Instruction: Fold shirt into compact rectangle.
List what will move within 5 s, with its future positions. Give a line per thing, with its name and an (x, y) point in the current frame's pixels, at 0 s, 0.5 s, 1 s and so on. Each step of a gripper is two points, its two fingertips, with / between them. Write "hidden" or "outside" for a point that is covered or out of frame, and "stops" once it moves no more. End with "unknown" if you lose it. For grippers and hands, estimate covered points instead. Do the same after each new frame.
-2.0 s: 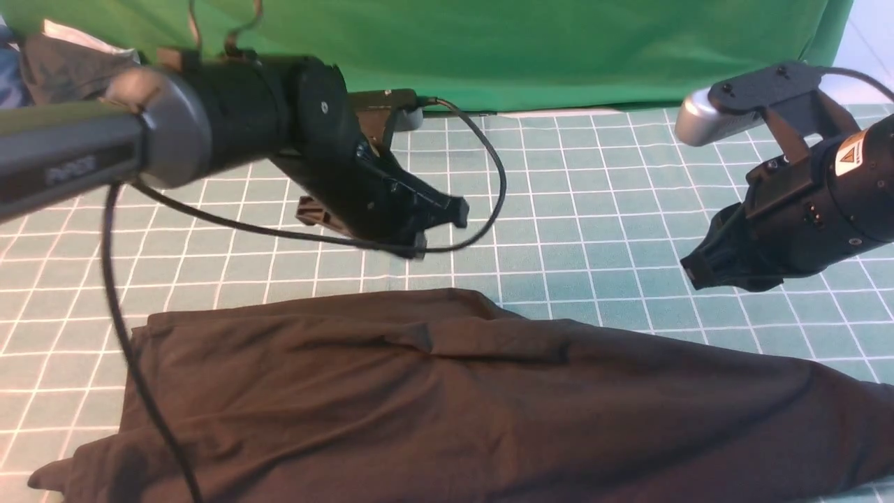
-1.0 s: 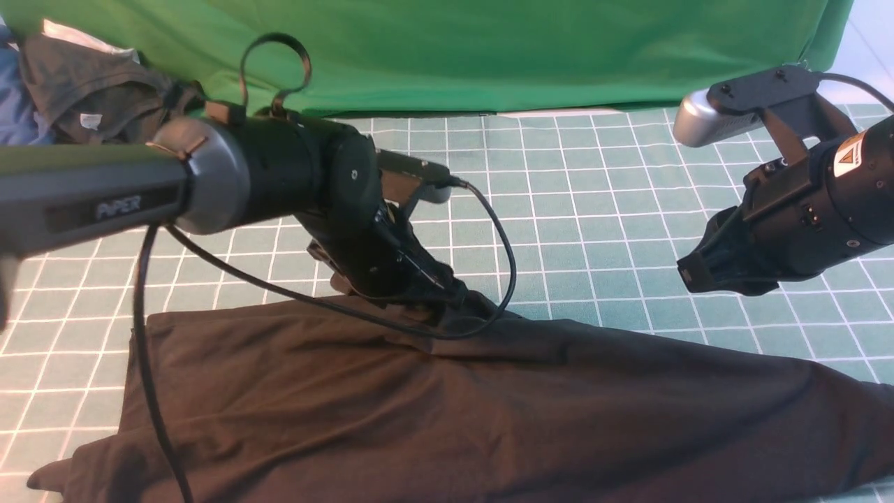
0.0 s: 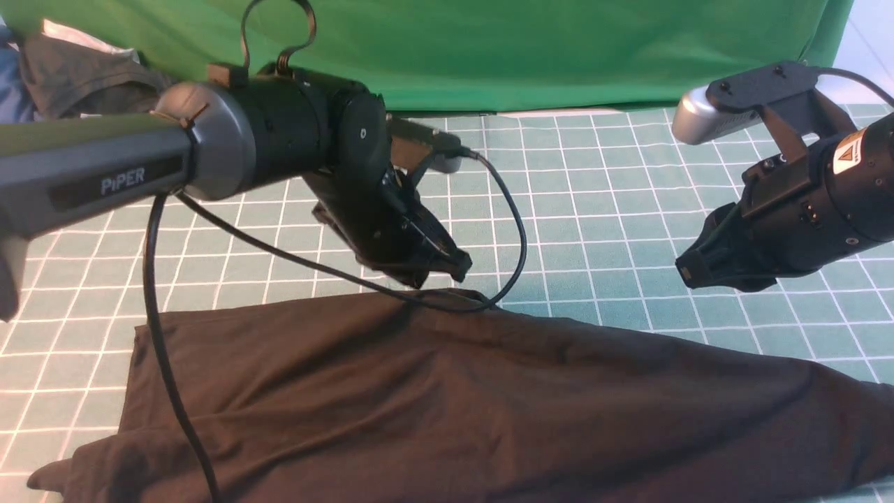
dark brown shirt: (454, 407) (454, 407) (454, 407) (454, 405) (454, 405) (454, 405) (454, 405) (454, 405) (487, 405) (505, 399) (463, 394)
robot's left gripper: (418, 279)/(419, 279) (422, 259)/(423, 260) (464, 322)/(466, 323) (495, 303)/(496, 303) (386, 237)/(388, 237) (255, 439)/(257, 439) outside (182, 501)/(183, 501) (191, 441)/(192, 441) (119, 329)/(121, 329) (76, 331)/(78, 331)
robot's right gripper: (687, 273)/(695, 269) (684, 262)/(692, 258) (684, 263)/(692, 259) (686, 269)/(694, 265) (794, 309)/(803, 304) outside (859, 408)/outside (846, 443)/(881, 439) outside (857, 319)/(865, 318) (496, 294)/(503, 290)

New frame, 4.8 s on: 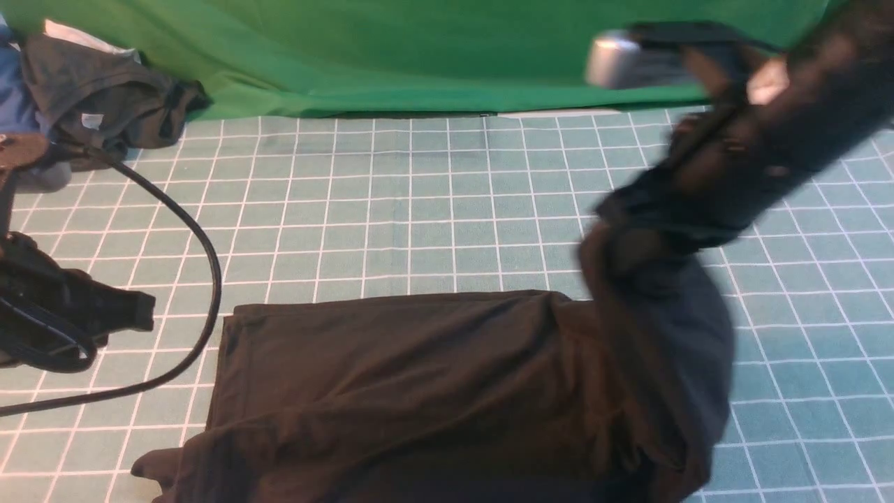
dark brown shirt: (475, 391) (445, 398) (415, 404) (409, 405) (409, 405) (409, 405) (409, 405) (406, 405) (397, 405) stops
robot's left gripper: (93, 330)/(96, 330) (59, 342)/(61, 342) (5, 334)/(7, 334) (9, 339)/(12, 339) (118, 370)/(120, 369) (208, 331)/(232, 332) (218, 370)/(289, 370) (247, 418)/(249, 418) (203, 423)/(207, 423) (102, 326)/(160, 329) (267, 384)/(267, 384)
robot's right gripper: (634, 265)/(641, 263) (365, 333)/(373, 329) (257, 420)/(276, 409) (299, 353)/(344, 318) (623, 256)/(625, 254) (645, 315)/(647, 313) (631, 310)/(633, 308) (630, 311)/(632, 309) (620, 298)/(622, 297) stops

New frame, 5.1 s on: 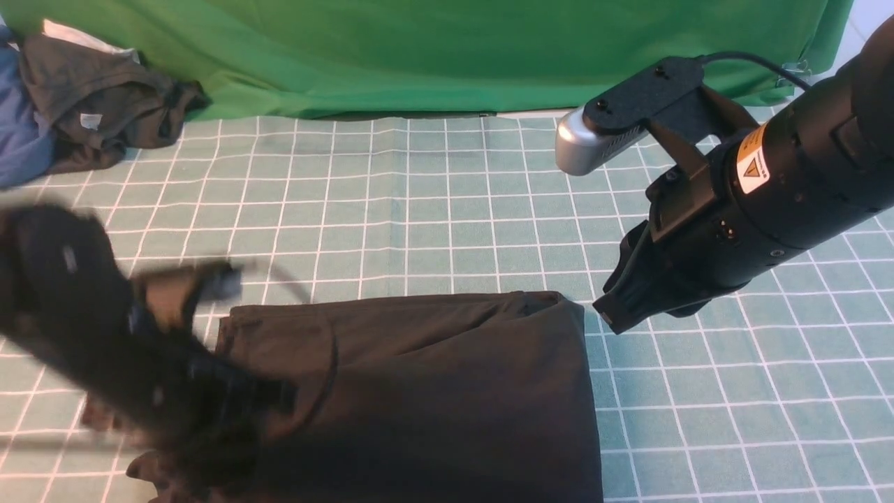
dark brown shirt: (395, 405) (395, 405) (395, 405) (395, 405) (395, 405) (395, 405) (395, 405) (398, 405) (455, 366) (492, 347) (492, 347)
robot's left gripper: (255, 432)/(255, 432) (259, 456)/(260, 456) (231, 488)/(232, 488) (248, 487)/(249, 487) (251, 484)/(252, 484) (246, 390)/(247, 389) (219, 389)/(220, 389) (214, 382)/(215, 382) (214, 382)/(215, 382) (214, 382)/(215, 382) (218, 367)/(218, 367)
robot's right gripper: (617, 295)/(620, 292) (619, 299)/(623, 296) (619, 376)/(625, 372) (566, 428)/(572, 423) outside (656, 287)/(664, 284) (553, 321)/(613, 310) (555, 330)/(560, 329) (588, 249)/(591, 249) (656, 246)/(680, 248) (760, 137)/(765, 136)

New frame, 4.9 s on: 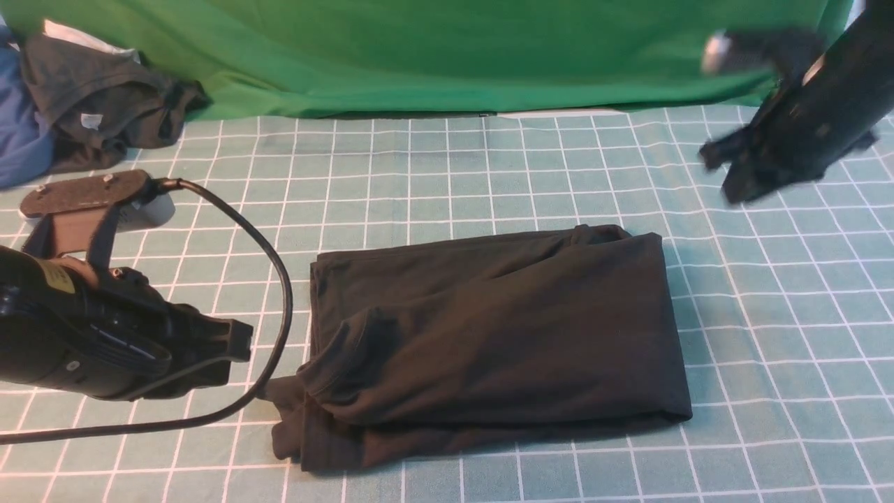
robot's left gripper: (218, 367)/(218, 367) (221, 346)/(222, 346) (233, 301)/(235, 301) (404, 310)/(405, 310) (479, 340)/(481, 340) (396, 321)/(398, 321) (361, 338)/(362, 338) (363, 327)/(364, 327) (330, 425)/(331, 425) (276, 316)/(278, 316) (121, 296)/(122, 297)
robot's right gripper: (731, 195)/(740, 194) outside outside outside outside outside outside outside outside outside outside

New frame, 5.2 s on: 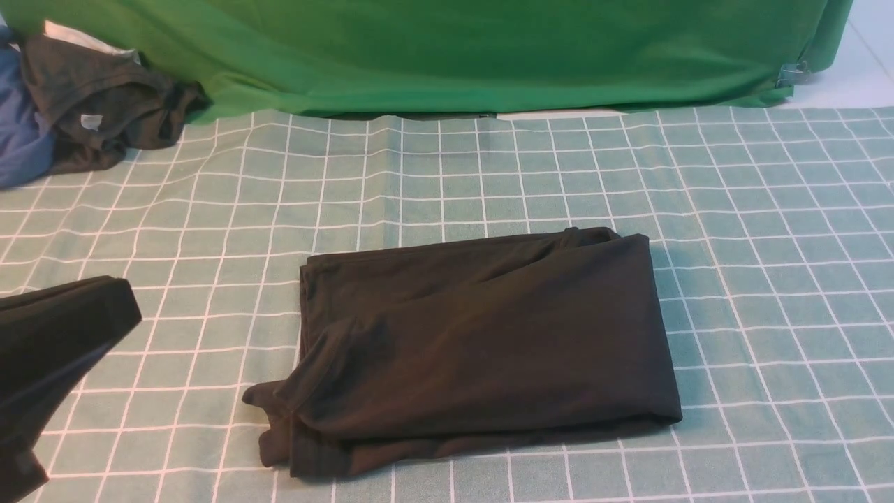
robot's left gripper: (119, 297)/(121, 298) (118, 295)/(120, 295) (28, 316)/(30, 316) (61, 422)/(62, 422) stops

